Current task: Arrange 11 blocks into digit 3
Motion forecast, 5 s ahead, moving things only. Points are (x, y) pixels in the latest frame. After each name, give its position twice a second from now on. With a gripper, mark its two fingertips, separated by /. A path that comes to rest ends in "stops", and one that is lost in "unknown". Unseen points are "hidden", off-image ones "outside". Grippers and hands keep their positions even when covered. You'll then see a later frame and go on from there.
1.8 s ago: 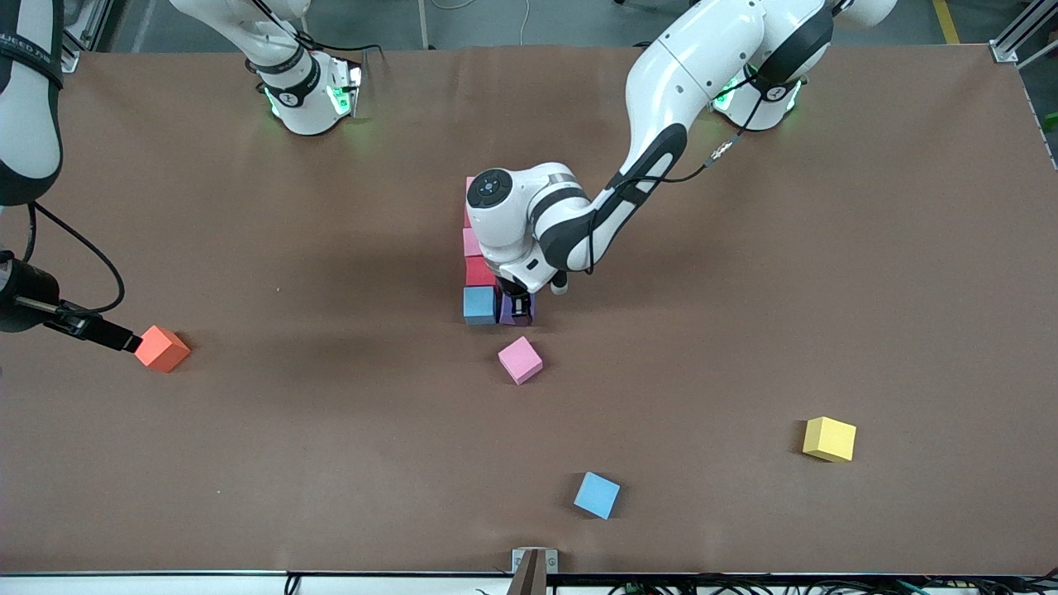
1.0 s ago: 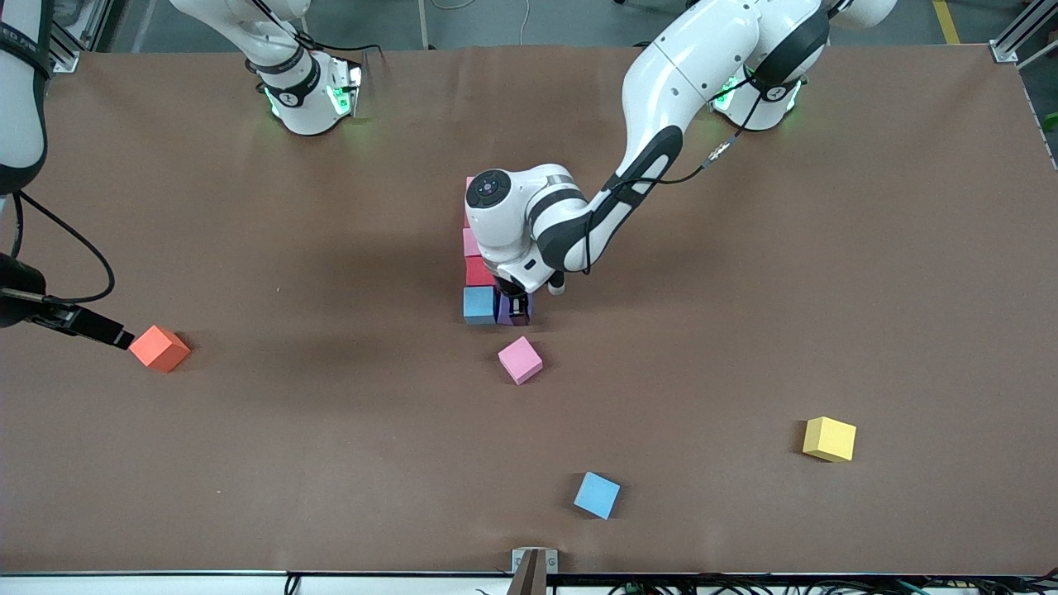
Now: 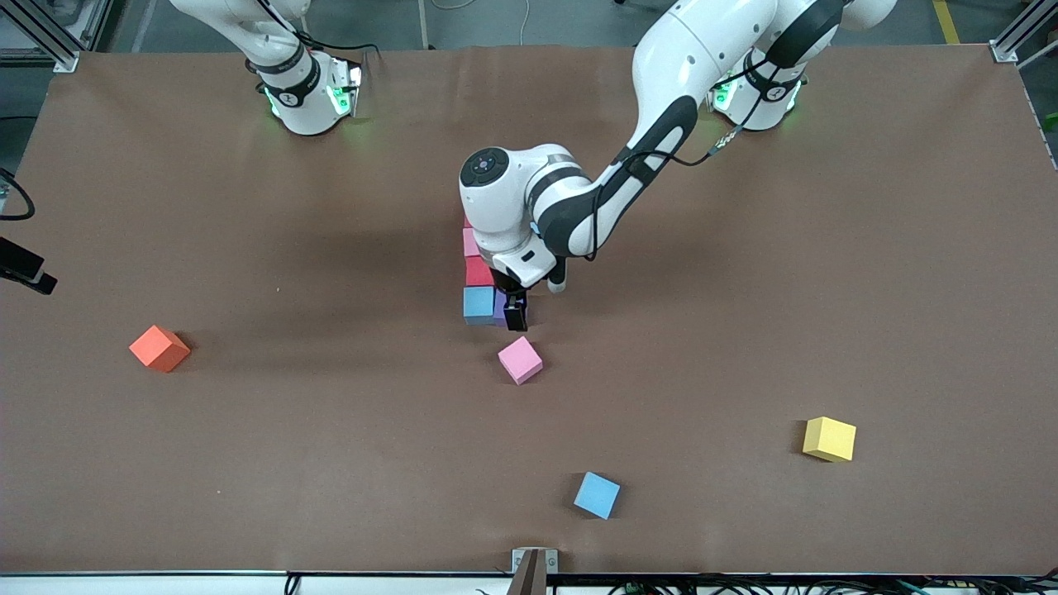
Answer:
pink block: (521, 360) (521, 360) (521, 360) (521, 360) (521, 360) (522, 363) (536, 367) (551, 357) (557, 340) (556, 322) (550, 310)
robot's left gripper: (522, 329)/(525, 291) (538, 366)/(561, 330) (522, 371)/(557, 344) (508, 378)/(539, 352) (508, 380)/(539, 355) (512, 373)/(529, 360) (529, 379)/(535, 372) (554, 362)/(556, 352) (562, 346)/(561, 337) (558, 324)/(556, 316) (553, 314)/(551, 306)
robot's right gripper: outside/(52, 288) outside/(57, 287) outside/(57, 288) outside/(61, 288) outside/(64, 289) outside/(65, 289) outside/(65, 289) (12, 287)/(78, 290) (22, 281)/(87, 283) stops

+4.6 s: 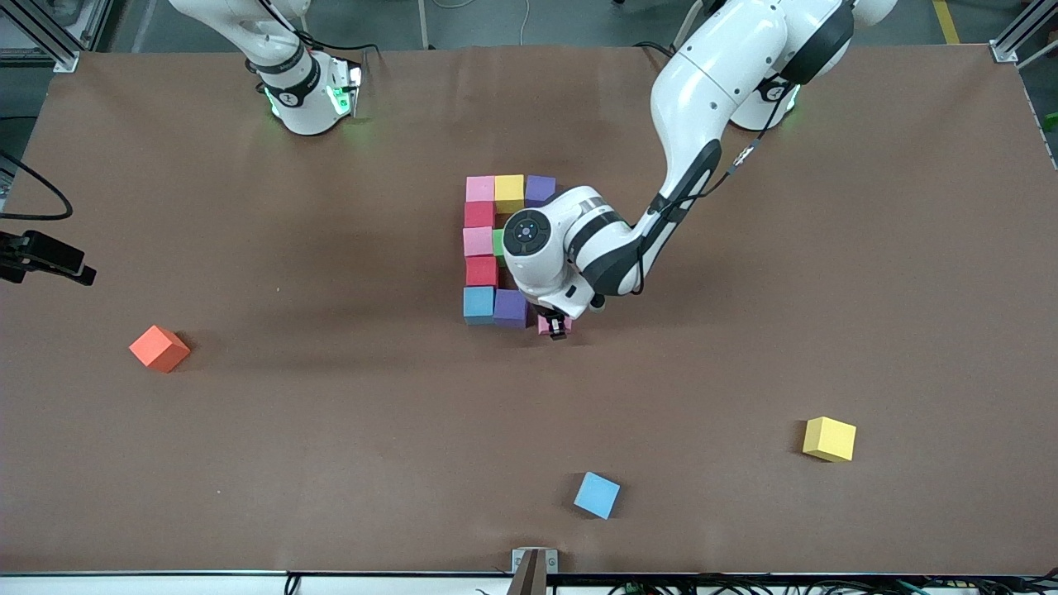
robot's left gripper: (558, 322)/(556, 314) (551, 312)/(549, 304) (549, 311)/(548, 302) (545, 310)/(544, 302) (545, 318)/(542, 292) (541, 324)/(538, 283) (583, 346)/(589, 300) (753, 409)/(756, 353) (820, 403)/(841, 354) (904, 331)/(947, 301) (966, 258)/(1025, 238)

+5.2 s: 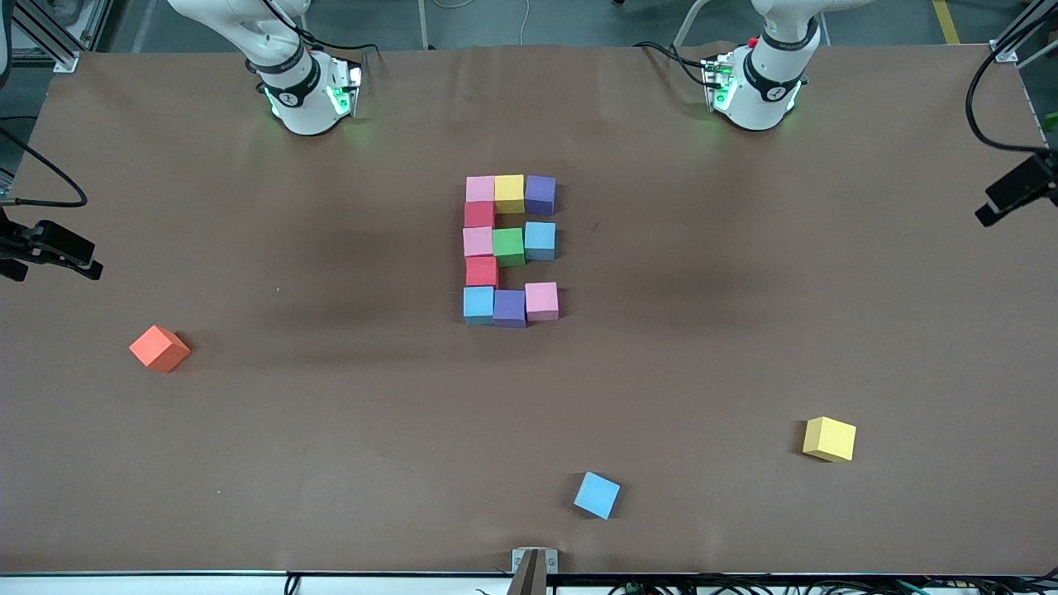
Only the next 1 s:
robot's left gripper: (980, 221)/(1047, 203) (935, 197)/(1007, 188) (901, 204)/(974, 200)

